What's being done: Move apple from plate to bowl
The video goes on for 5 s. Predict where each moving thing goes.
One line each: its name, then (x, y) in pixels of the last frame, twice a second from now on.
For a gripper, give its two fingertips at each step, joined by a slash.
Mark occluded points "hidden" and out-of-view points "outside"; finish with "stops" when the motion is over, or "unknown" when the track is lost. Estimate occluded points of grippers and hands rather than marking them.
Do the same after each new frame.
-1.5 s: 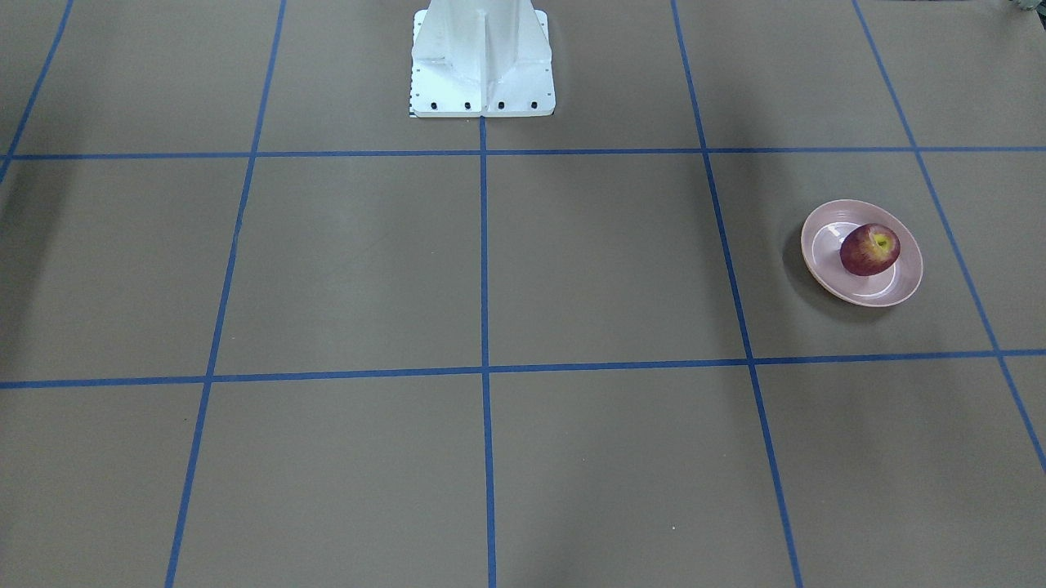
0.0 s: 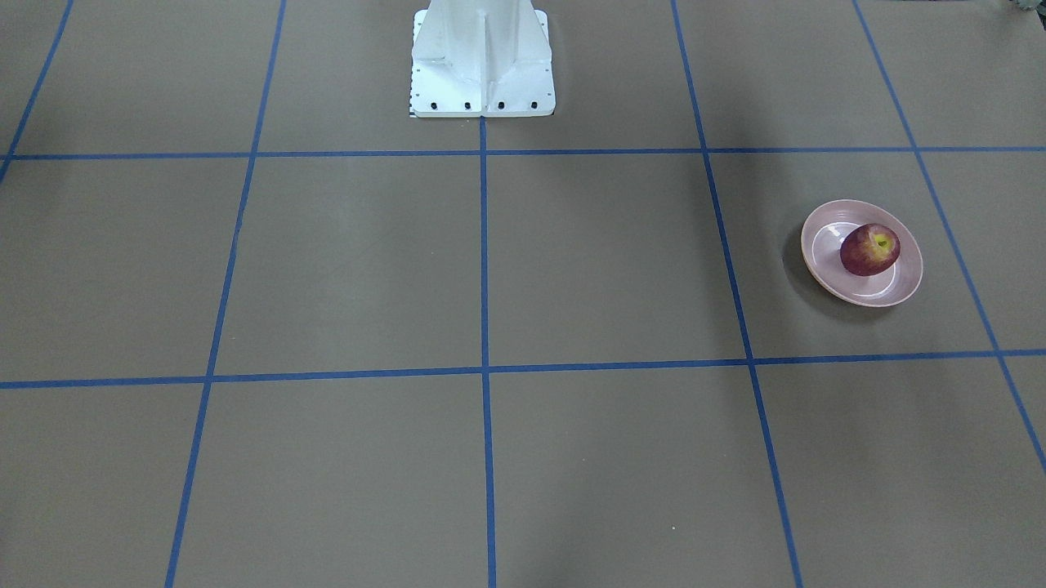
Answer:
pink bowl: hidden hidden hidden hidden (111, 351) (236, 332) (455, 299) (480, 294) (484, 293) stops
robot's right gripper: outside outside outside outside outside (245, 334)/(242, 334) (437, 292)/(434, 291) (459, 285)/(457, 284) (461, 285)/(453, 283) (467, 292)/(420, 282) (339, 329)/(268, 322)

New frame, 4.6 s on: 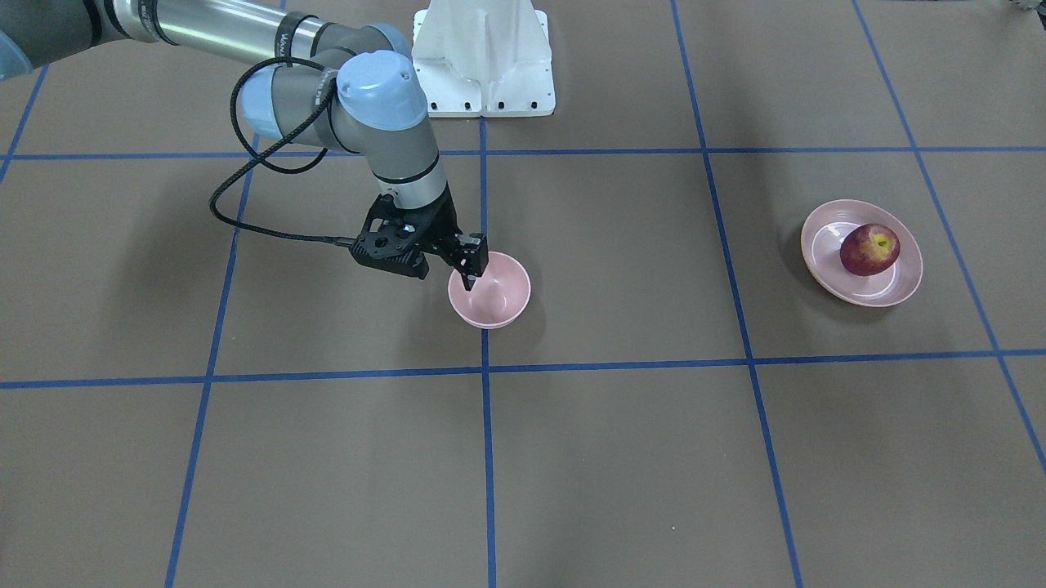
red apple: (870, 250) (870, 250) (870, 250) (870, 250) (870, 250) (863, 250) (856, 251) (821, 254) (734, 262) (625, 271) (489, 283)
robot's left gripper: outside outside outside/(1019, 198) (986, 241)/(929, 225) (930, 251)/(874, 236) (906, 253)/(853, 239) (884, 263)/(835, 249) (859, 261)/(816, 247) (794, 272)/(748, 262) (643, 268)/(593, 265) (516, 287)/(465, 290)
robot's right gripper: (459, 294)/(406, 283) (311, 336)/(238, 331) (36, 354)/outside outside outside outside outside outside outside outside outside

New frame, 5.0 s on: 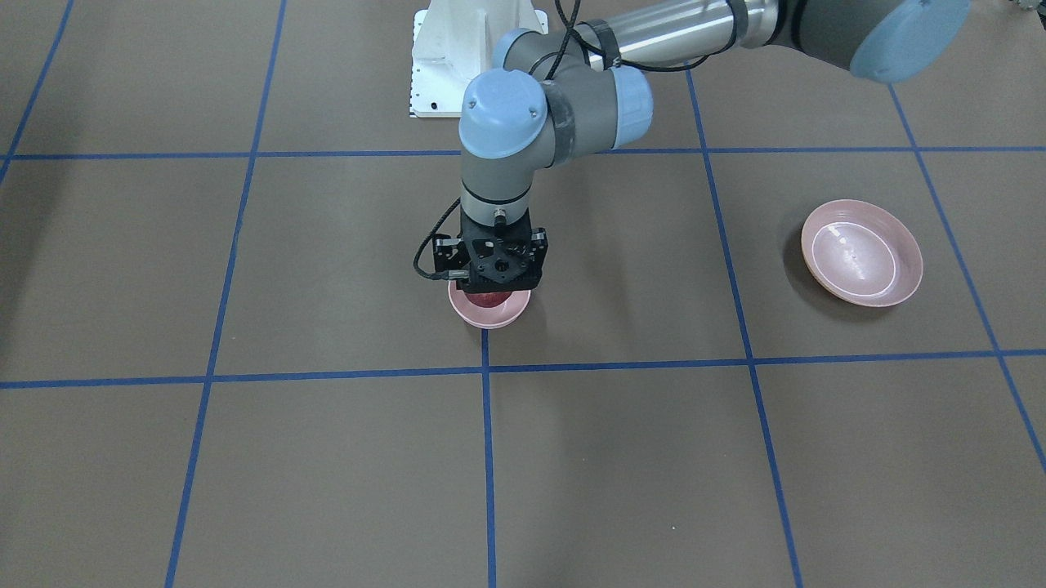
robot's left gripper: (518, 286)/(467, 289) (495, 305)/(446, 309) (522, 287)/(473, 289) (527, 282)/(479, 285) (527, 284)/(470, 286) (569, 290)/(509, 290) (749, 285)/(683, 276) (981, 268)/(909, 251) outside/(1036, 197) outside outside

